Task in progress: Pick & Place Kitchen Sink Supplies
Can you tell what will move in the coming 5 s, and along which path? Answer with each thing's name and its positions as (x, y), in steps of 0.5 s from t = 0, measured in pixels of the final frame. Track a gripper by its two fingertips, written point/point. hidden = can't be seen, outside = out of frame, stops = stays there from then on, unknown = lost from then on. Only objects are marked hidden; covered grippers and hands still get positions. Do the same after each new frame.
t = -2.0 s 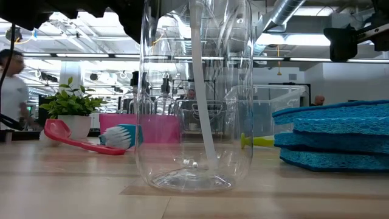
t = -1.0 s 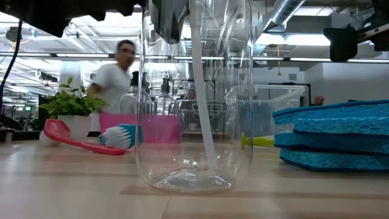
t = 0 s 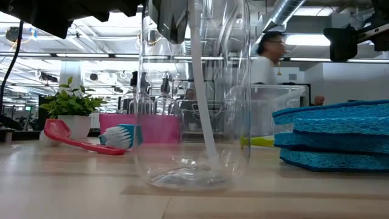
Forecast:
clear pump bottle: (193, 81) (201, 63) (198, 26) (160, 35) (140, 80) (53, 113) (6, 122) hidden hidden hidden hidden
robot's left gripper: outside outside outside outside (169, 13)/(175, 8) (172, 16)/(176, 14) (145, 19)/(149, 11) (99, 43)/(92, 29) outside outside outside

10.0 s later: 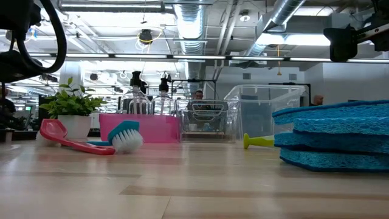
clear pump bottle: hidden hidden hidden (3, 94) (13, 61) (37, 31) (74, 12) (120, 7) (149, 13) (156, 30) (163, 48)
robot's left gripper: outside outside outside (24, 100)/outside (88, 46)/(68, 26) outside outside outside outside outside (172, 25)/(179, 21)

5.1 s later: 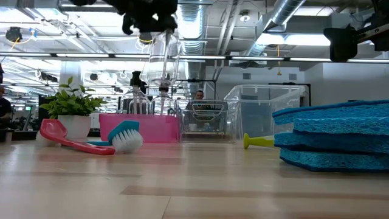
clear pump bottle: (164, 52) (158, 67) (158, 79) (161, 88) (163, 97) (162, 100) (160, 103) stops
robot's left gripper: (169, 30)/(176, 27) (157, 49)/(165, 46) (164, 58)/(171, 56) (168, 68)/(175, 66) (167, 68)/(175, 66) (167, 68)/(176, 65) (167, 62)/(176, 60) (158, 28)/(167, 23) outside outside outside

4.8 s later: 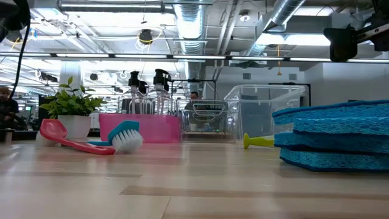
robot's left gripper: outside outside outside outside (121, 11)/outside (121, 15)/outside (124, 27)/(123, 10) (126, 23)/(125, 5) (124, 14)/outside (122, 9)/outside (122, 10)/outside
robot's right gripper: (375, 9)/(324, 35) (338, 28)/(310, 47) (326, 34)/(306, 51) (325, 27)/(305, 46) (325, 17)/(305, 44) outside/(311, 6) outside/(310, 12) outside/(296, 15) (297, 6)/(295, 31) (299, 24)/(297, 52) (279, 31)/(280, 53)

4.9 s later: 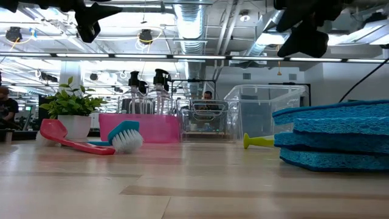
yellow-green dish brush: (307, 140) (307, 140) (307, 140) (307, 140) (307, 140) (307, 117) (300, 76) (264, 34) (247, 22) (254, 42) (256, 74)
robot's right gripper: (279, 25)/(280, 49) (280, 71)/(282, 84) (278, 115)/(279, 118) (283, 146)/(283, 143) (285, 144)/(285, 144) (282, 135)/(282, 136) (244, 69)/(244, 72) (212, 5)/(212, 10) (213, 16)/(215, 17) (238, 34)/(241, 33) (241, 69)/(244, 68)

